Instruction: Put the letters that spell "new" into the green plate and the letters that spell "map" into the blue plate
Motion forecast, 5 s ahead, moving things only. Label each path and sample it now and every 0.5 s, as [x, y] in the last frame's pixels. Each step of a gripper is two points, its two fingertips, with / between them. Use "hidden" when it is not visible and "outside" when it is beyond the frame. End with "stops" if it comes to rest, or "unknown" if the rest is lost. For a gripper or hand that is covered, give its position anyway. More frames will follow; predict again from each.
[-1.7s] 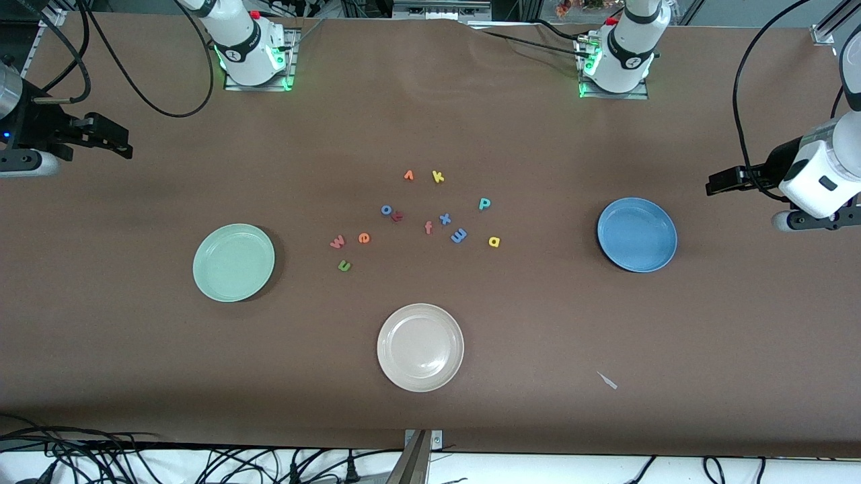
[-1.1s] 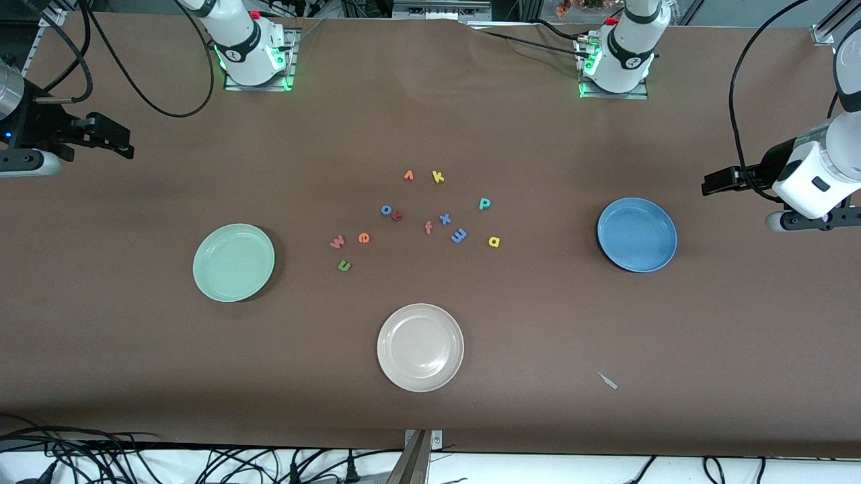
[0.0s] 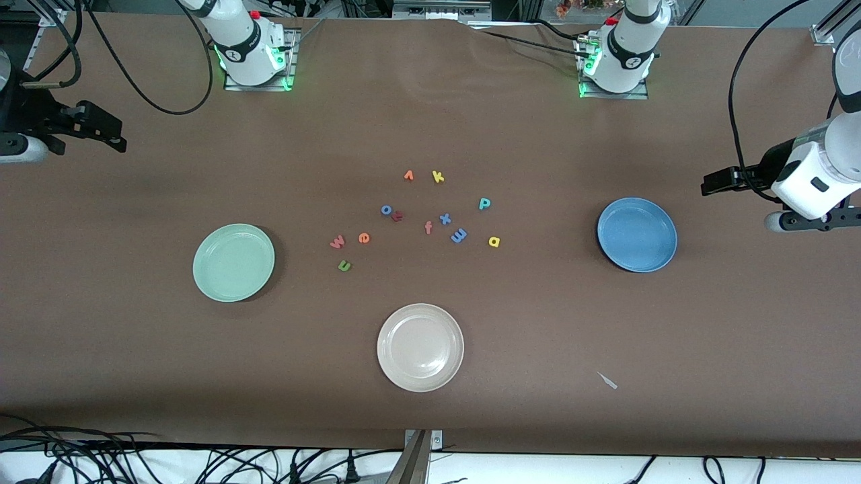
robot's left gripper: [704, 190]/[752, 186] [704, 190]/[752, 187] [703, 190]/[751, 187] [703, 190]/[751, 187] [703, 190]/[751, 187] [697, 195]/[744, 192] [612, 216]/[655, 220] [526, 238]/[565, 242] [488, 250]/[524, 252] [476, 242]/[508, 244] [481, 241]/[504, 242]
robot's right gripper: [66, 150]/[122, 148] [65, 149]/[121, 147] [68, 151]/[124, 149] [72, 155]/[127, 153] [73, 156]/[128, 153] [74, 156]/[129, 154] [85, 162]/[139, 159] [154, 202]/[204, 200] [232, 235]/[277, 235] [263, 256]/[305, 259] [290, 274]/[328, 277]

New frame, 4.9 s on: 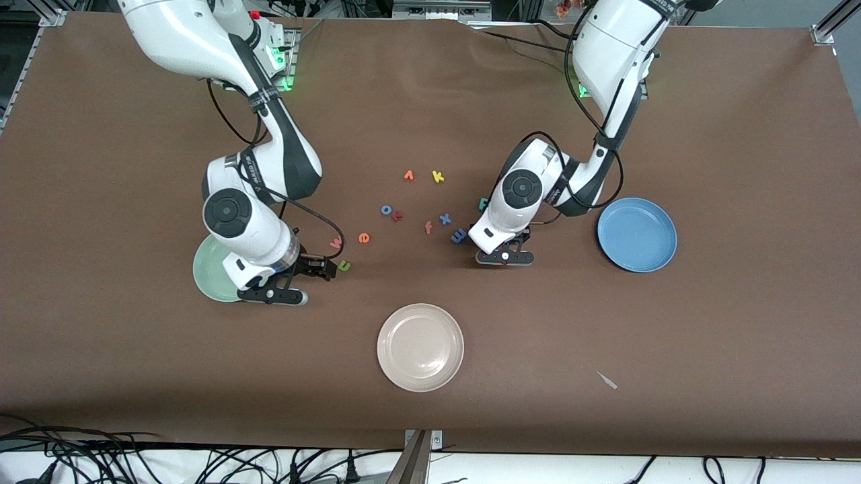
robot's left gripper: [481, 241]/[505, 242] [487, 242]/[497, 242] [516, 240]/[526, 241] [586, 228]/[597, 233] [631, 227]/[641, 235] [597, 221]/[628, 237] [536, 213]/[571, 218] [484, 197]/[517, 195] [477, 201]/[506, 197] [471, 202]/[498, 198] [473, 205]/[495, 202]
robot's right gripper: [288, 274]/[326, 277] [312, 268]/[349, 272] [310, 263]/[345, 268] [308, 254]/[342, 259] [320, 246]/[353, 252] [321, 245]/[351, 250] [325, 244]/[347, 248] [328, 244]/[342, 247] [331, 245]/[340, 247] [292, 246]/[302, 247] [230, 247]/[241, 246]

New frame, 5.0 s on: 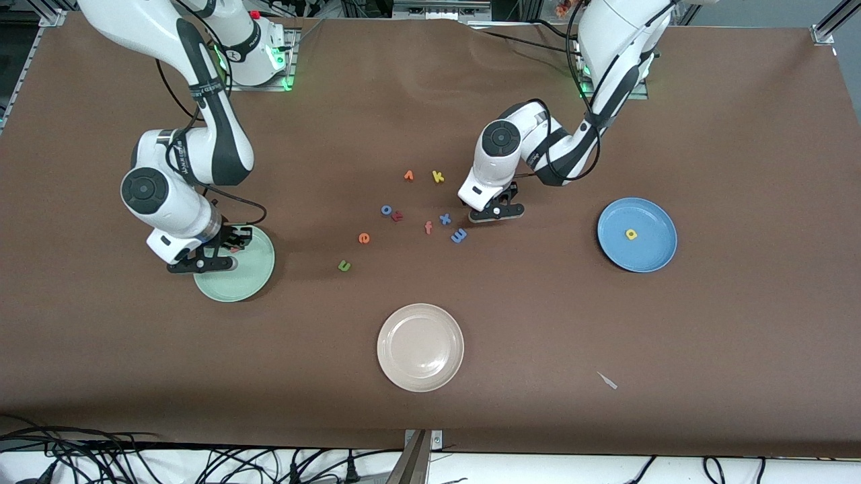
robot's left gripper: [473, 205]/[495, 202] [477, 204]/[487, 203] [498, 201]/[508, 199] [566, 217]/[577, 219] [628, 226]/[638, 231] [598, 227]/[627, 233] [523, 245]/[556, 232] [467, 246]/[490, 222] [454, 246]/[474, 220] [449, 246]/[468, 222] [450, 244]/[462, 229]
robot's right gripper: [230, 247]/[240, 246] [229, 246]/[243, 245] [259, 245]/[275, 245] [306, 251]/[325, 253] [327, 265]/[346, 269] [333, 266]/[351, 270] [335, 267]/[353, 271] [340, 270]/[349, 271] [329, 271]/[338, 272] [271, 267]/[282, 267] [239, 252]/[249, 251]

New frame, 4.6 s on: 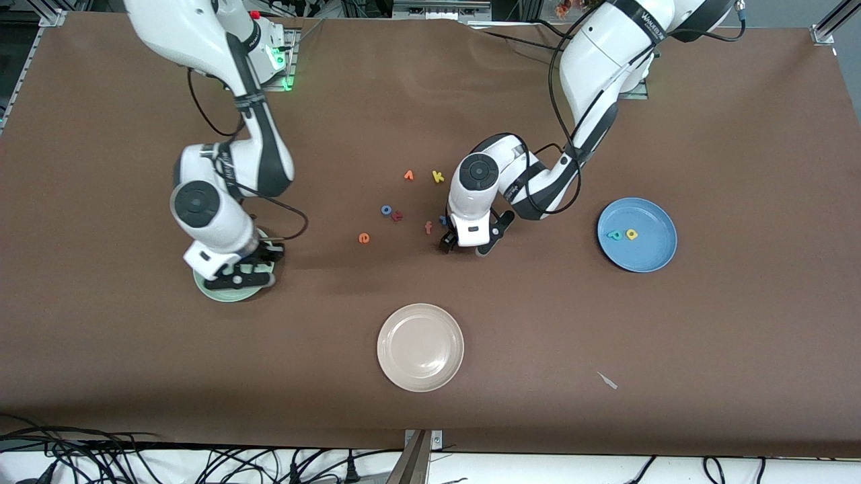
orange letter e: [363, 238] [363, 238] [363, 238] [363, 238] [363, 238] [363, 238] hidden hidden [257, 255] hidden hidden
robot's left gripper: [448, 246]/[467, 222] [451, 243]/[461, 232] [463, 241]/[473, 232] [547, 238]/[562, 233] [618, 230]/[635, 231] [631, 223]/[661, 230] [654, 235]/[693, 240] [710, 236]/[753, 235] [721, 201]/[774, 202] [721, 187]/[774, 189] [722, 186]/[775, 187]
robot's right gripper: [258, 264]/[269, 263] [239, 251]/[251, 250] [243, 248]/[267, 247] [307, 238]/[330, 241] [347, 227]/[369, 233] [351, 234]/[372, 239] [356, 237]/[371, 240] [356, 239]/[366, 242] [283, 251]/[295, 251] [222, 259]/[234, 257] [206, 261]/[230, 257]

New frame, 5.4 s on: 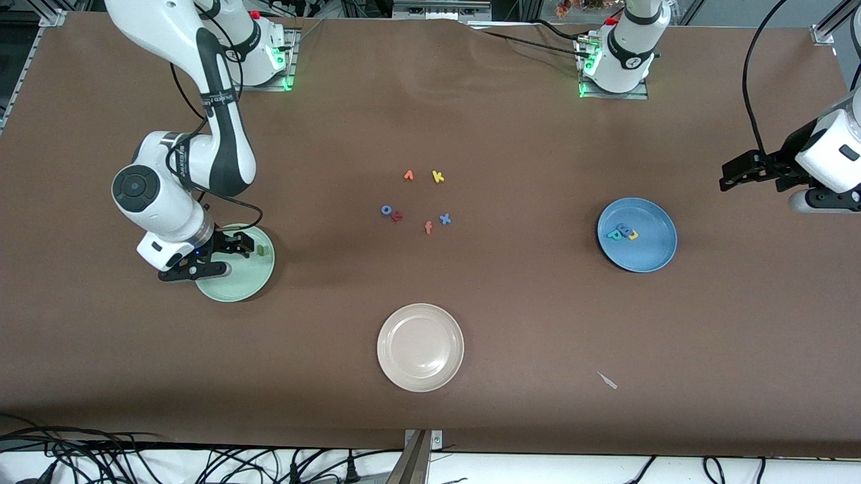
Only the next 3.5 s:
robot's right gripper: [205, 259]/[244, 255] [209, 248]/[252, 246] [192, 236]/[239, 234] [168, 229]/[219, 225] [133, 201]/[182, 196] [122, 173]/[175, 167] [119, 170]/[172, 165] [90, 165]/[145, 163]

